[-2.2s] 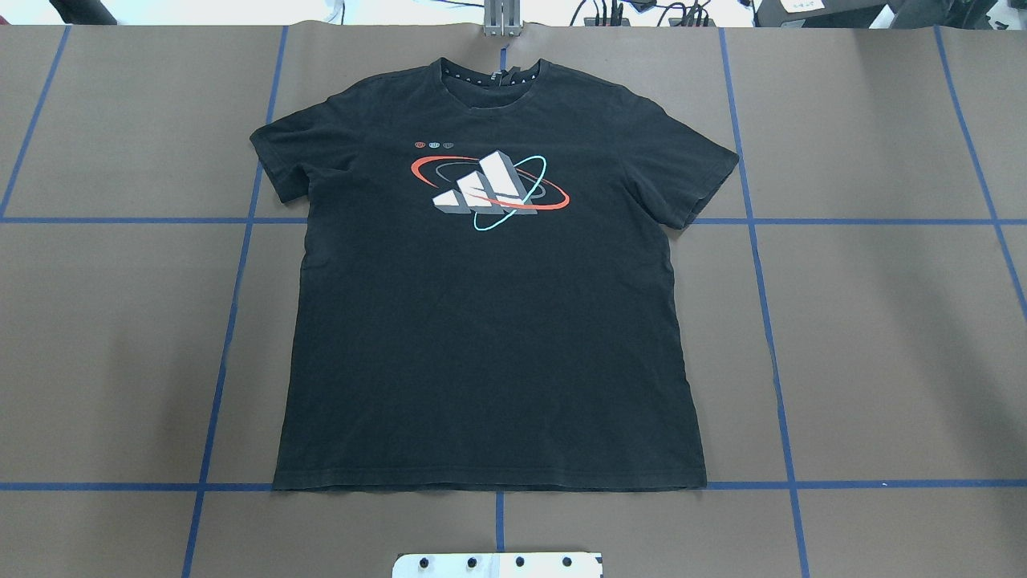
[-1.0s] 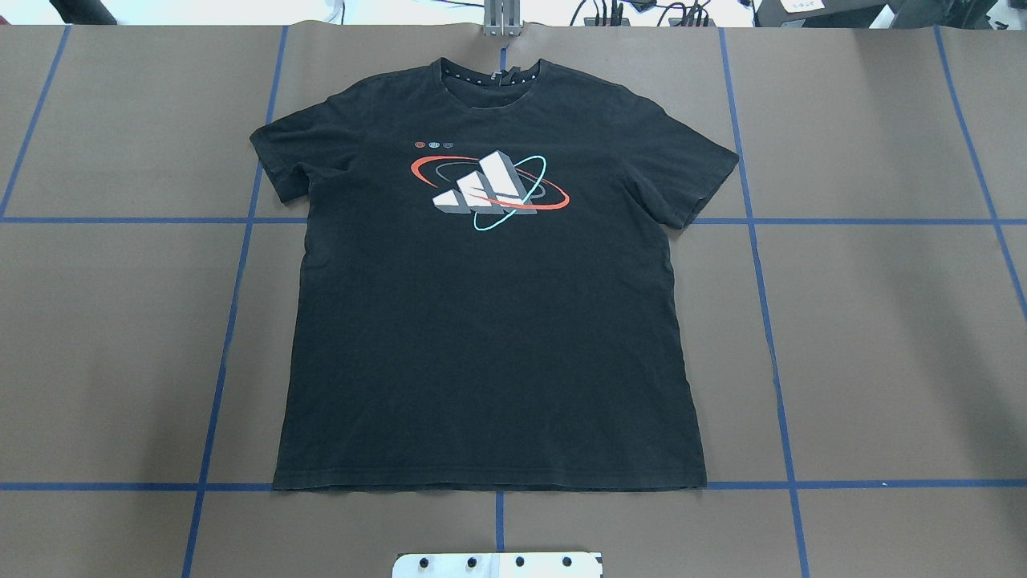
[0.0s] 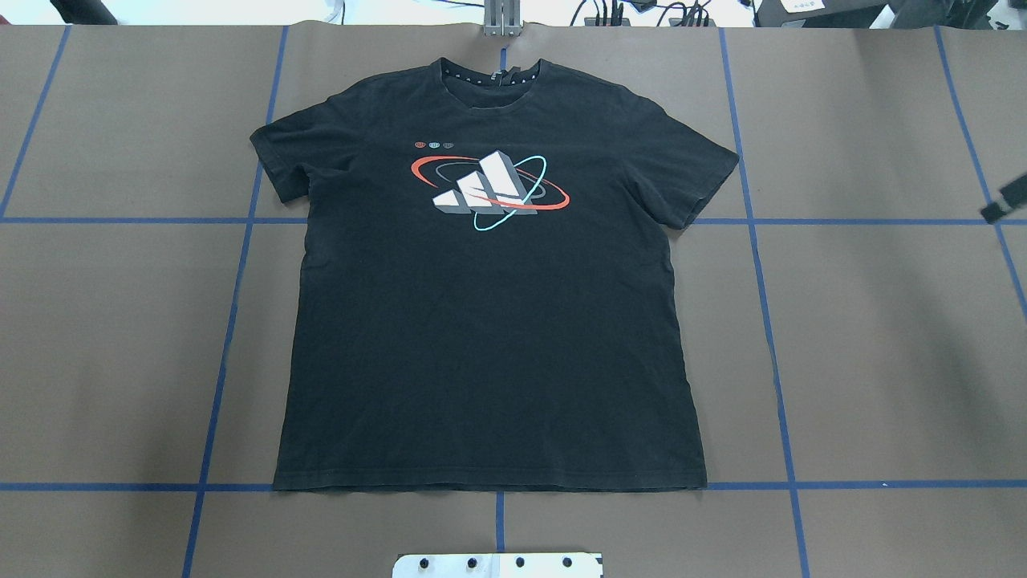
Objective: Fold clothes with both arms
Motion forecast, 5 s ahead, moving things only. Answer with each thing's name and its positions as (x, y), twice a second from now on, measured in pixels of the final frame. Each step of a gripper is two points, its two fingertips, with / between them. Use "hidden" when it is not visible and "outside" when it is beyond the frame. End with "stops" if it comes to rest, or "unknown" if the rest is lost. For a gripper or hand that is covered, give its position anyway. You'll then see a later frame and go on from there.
robot's left gripper: outside outside outside outside outside outside outside outside outside outside (3, 137)/(50, 162)
robot's right gripper: (988, 218)/outside (818, 153)/(871, 151) (733, 153)/(783, 157) (710, 150)/(756, 152) (712, 154)/(751, 156) (717, 157)/(747, 158) (727, 155)/(727, 155) (664, 131)/(665, 131) (598, 128)/(598, 128) (582, 140)/(582, 140) (562, 139)/(580, 144)

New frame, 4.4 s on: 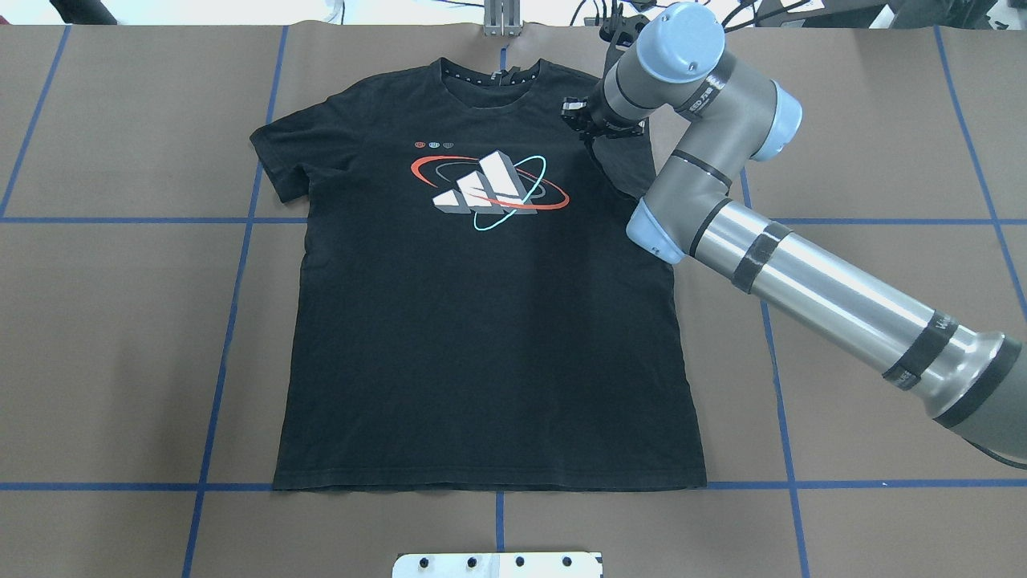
robot's left gripper: outside outside/(29, 165) (139, 128)/(183, 142) (201, 106)/(238, 118) (216, 121)/(239, 130) (233, 133)/(251, 140) (251, 128)/(266, 134) (252, 129)/(267, 135) (252, 132)/(265, 136) (264, 135)/(264, 135) (303, 107)/(304, 107)
robot's right gripper: (583, 138)/(584, 138) (566, 141)/(581, 145) (559, 142)/(607, 158) (596, 168)/(648, 186) (613, 180)/(664, 197) stops

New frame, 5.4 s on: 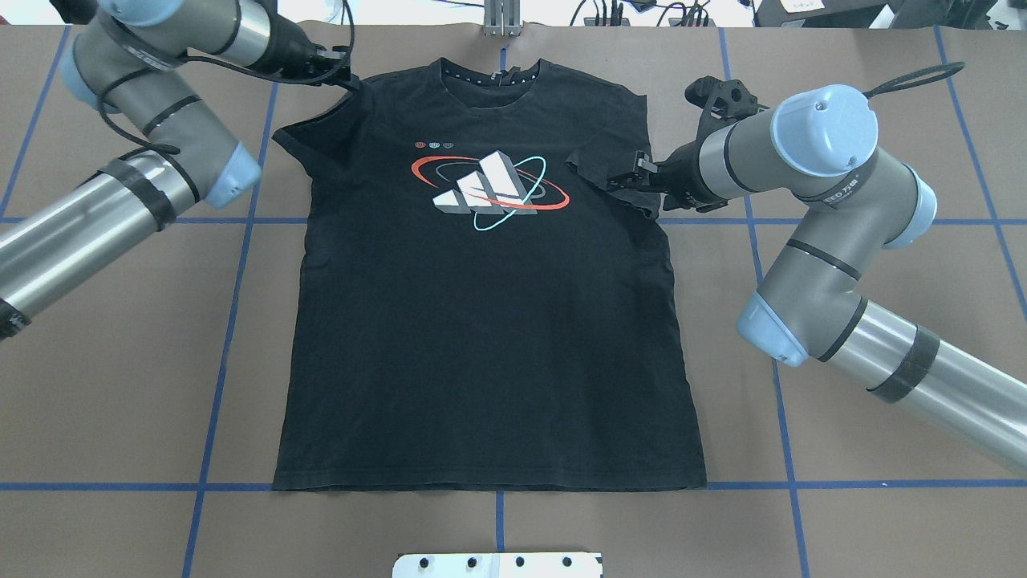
robot's left gripper: (357, 86)/(357, 86) (396, 94)/(396, 94) (422, 103)/(422, 103) (401, 87)/(401, 87) (315, 58)/(316, 58) (258, 45)/(259, 45) (258, 35)/(259, 35) (325, 72)/(325, 72) (392, 111)/(393, 111) (404, 101)/(411, 100) (399, 101)/(429, 93)

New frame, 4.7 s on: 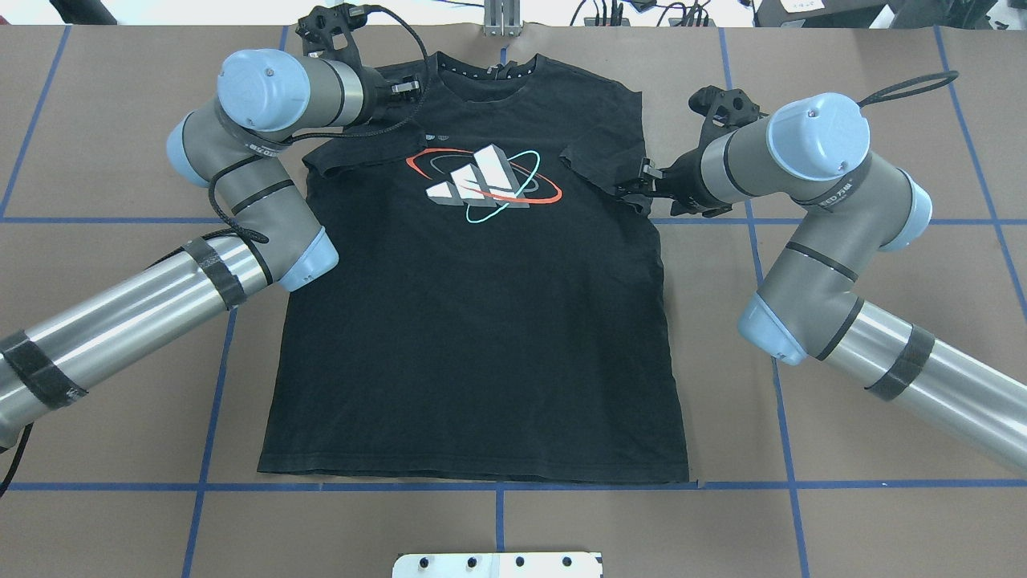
robot's left gripper: (404, 100)/(419, 96) (391, 115)/(426, 107) (352, 151)/(387, 144) (343, 160)/(378, 153) (340, 161)/(376, 154) (336, 161)/(372, 154) (334, 162)/(370, 155) (328, 164)/(365, 157) (322, 163)/(359, 156) (317, 165)/(354, 158) (283, 218)/(320, 208)
robot's right gripper: (620, 192)/(671, 208) (622, 189)/(670, 219) (621, 294)/(672, 335) (640, 396)/(685, 440) (655, 441)/(700, 485) (651, 444)/(696, 489) (668, 447)/(712, 489) (665, 457)/(706, 495) (668, 465)/(703, 497) (684, 479)/(684, 480) (686, 479)/(686, 479)

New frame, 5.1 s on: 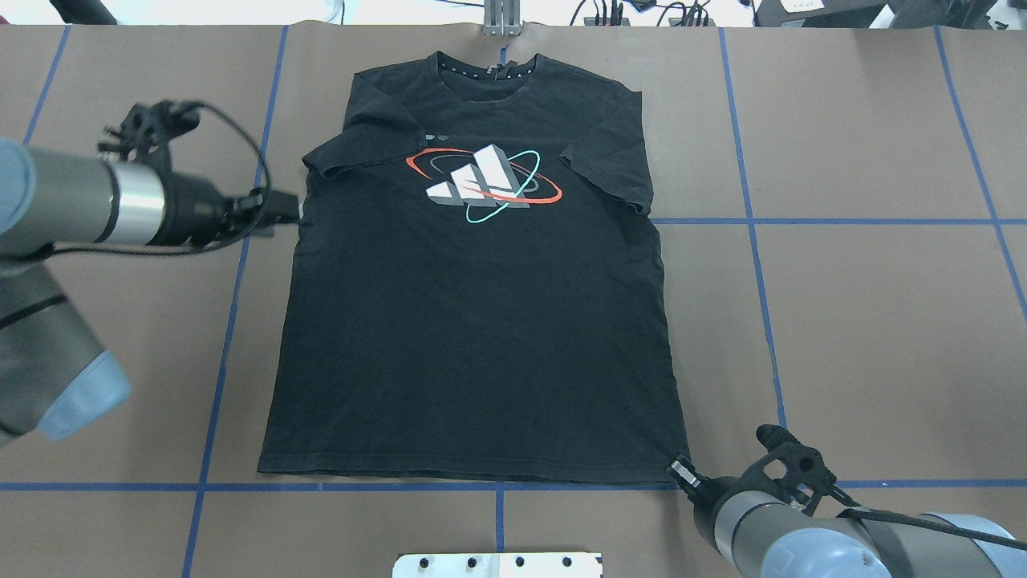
black printed T-shirt: (480, 279) (483, 283) (486, 286) (488, 287) (488, 287) (488, 287) (488, 287) (488, 287) (488, 288) (490, 301) (496, 331)
robot's left gripper: (262, 252)/(301, 240) (239, 356)/(278, 338) (241, 426)/(278, 404) (243, 462)/(275, 442) (253, 480)/(284, 461) (258, 485)/(286, 467) (260, 487)/(286, 471) (271, 481)/(278, 476) (277, 472)/(277, 472) (271, 497)/(271, 496) (278, 530)/(279, 530)
robot's right gripper: (692, 484)/(692, 484) (706, 493)/(707, 493) (707, 493)/(708, 493) (706, 491)/(707, 491) (706, 490)/(707, 490) (707, 490)/(707, 490) (706, 490)/(707, 490) (706, 489)/(706, 490) (704, 490)/(704, 490) (706, 509)/(706, 509) (722, 544)/(722, 544)

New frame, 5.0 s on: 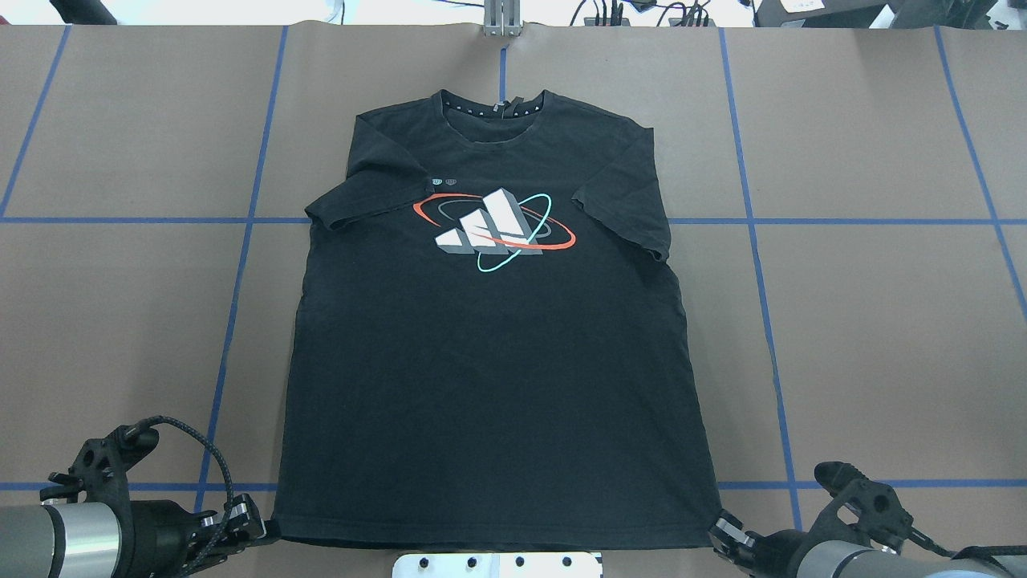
black printed T-shirt: (496, 331) (494, 319) (493, 287) (493, 246) (493, 230) (489, 216) (486, 209) stops
robot's left gripper: (278, 530)/(279, 530) (276, 496)/(276, 496) (243, 381)/(243, 381) (258, 250)/(258, 250) (266, 181)/(266, 181) (274, 132)/(275, 132) (284, 104)/(285, 104) (291, 102)/(291, 102) (294, 102)/(295, 102) (293, 103)/(299, 99) (296, 94)/(309, 85)
robot's right gripper: (722, 544)/(722, 544) (732, 493)/(733, 494) (724, 383)/(725, 383) (725, 290)/(726, 291) (733, 225)/(733, 225) (715, 176)/(715, 177) (698, 162)/(698, 163) (684, 153)/(684, 153) (679, 143)/(679, 143) (660, 125)/(671, 134) (646, 151)/(682, 186)

